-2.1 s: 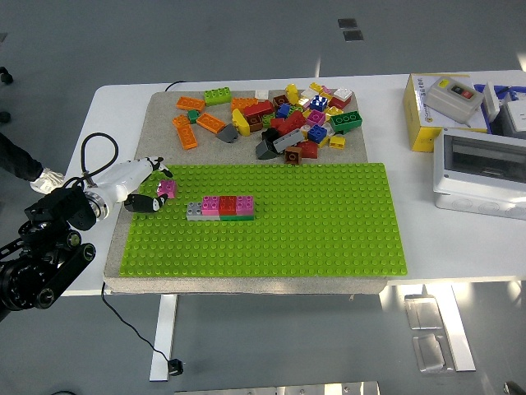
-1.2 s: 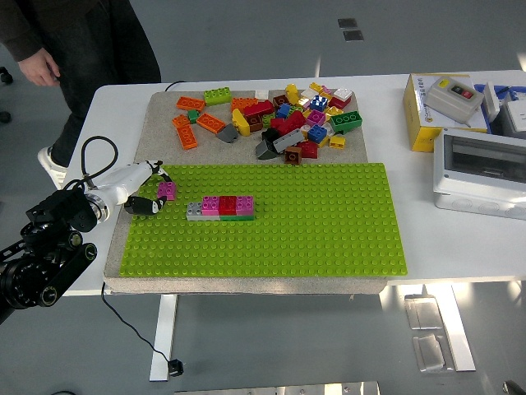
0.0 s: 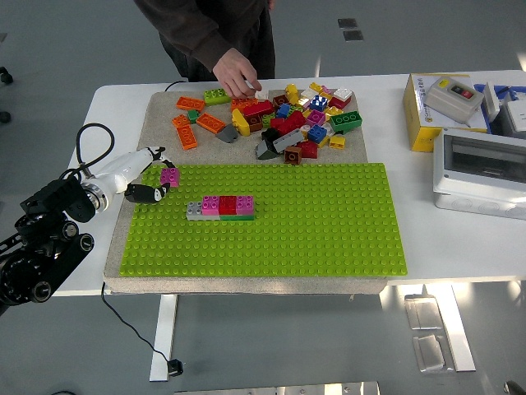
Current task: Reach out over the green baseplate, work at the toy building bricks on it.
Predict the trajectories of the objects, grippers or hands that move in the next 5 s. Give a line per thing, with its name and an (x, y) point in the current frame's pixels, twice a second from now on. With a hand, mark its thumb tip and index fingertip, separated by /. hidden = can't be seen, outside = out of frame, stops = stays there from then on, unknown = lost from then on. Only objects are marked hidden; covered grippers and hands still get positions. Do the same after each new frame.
pink square brick: (170, 177) (178, 189) (188, 197) (191, 202) (195, 204) stops
brown square brick: (280, 102) (248, 88) (177, 138) hidden hidden hidden hidden hidden hidden hidden (164, 131)
white and black robot hand: (168, 185)/(174, 168) (177, 196)/(183, 179) (187, 205)/(193, 188) (190, 209)/(195, 192) (193, 210)/(199, 193) (194, 210)/(200, 194) (197, 210)/(202, 193) (198, 211)/(203, 194) (198, 212)/(203, 194) (198, 214)/(203, 190) (201, 217)/(202, 188)
human hand on the left: (253, 84)/(261, 89) (252, 79)/(252, 93) (183, 130)/(172, 142) (133, 118)/(122, 126) (107, 33)/(102, 37) outside (42, 37)/(35, 42) outside outside (152, 156)/(136, 183) (166, 128)/(157, 148)
human hand on the right: (269, 6)/(271, 10) (284, 8)/(287, 12) (283, 8)/(285, 12) (273, 16)/(278, 20) (262, 28)/(267, 33) (216, 28)/(223, 34) outside outside (124, 16)/(130, 21) (166, 14)/(173, 18) (254, 48)/(258, 52)

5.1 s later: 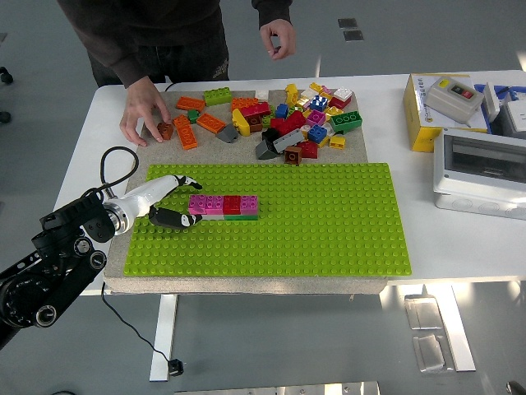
long red brick: (255, 112) (247, 105) (181, 169) (192, 172) stops
white and black robot hand: (201, 217)/(201, 188) (186, 214)/(181, 182) (209, 219)/(199, 195) (209, 223)/(200, 202) (210, 220)/(200, 199) (203, 201)/(193, 179) (189, 175)/(177, 153) (179, 174)/(168, 154) (176, 179)/(166, 159) (177, 177)/(168, 155) (176, 175)/(165, 144)
human hand on the left: (169, 123)/(161, 141) (112, 75)/(95, 89) (70, 20)/(65, 23) (47, 3)/(44, 4) outside outside outside outside outside outside outside
human hand on the right: (272, 55)/(275, 59) (251, 93)/(255, 106) (131, 117)/(134, 127) (56, 61)/(62, 68) (25, 70)/(36, 77) outside outside outside outside outside outside

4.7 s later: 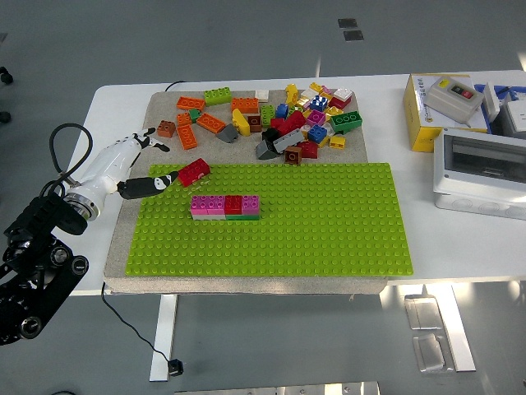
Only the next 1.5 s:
white and black robot hand: (178, 174)/(169, 151) (174, 176)/(163, 140) (172, 165)/(158, 128) (192, 168)/(181, 133)

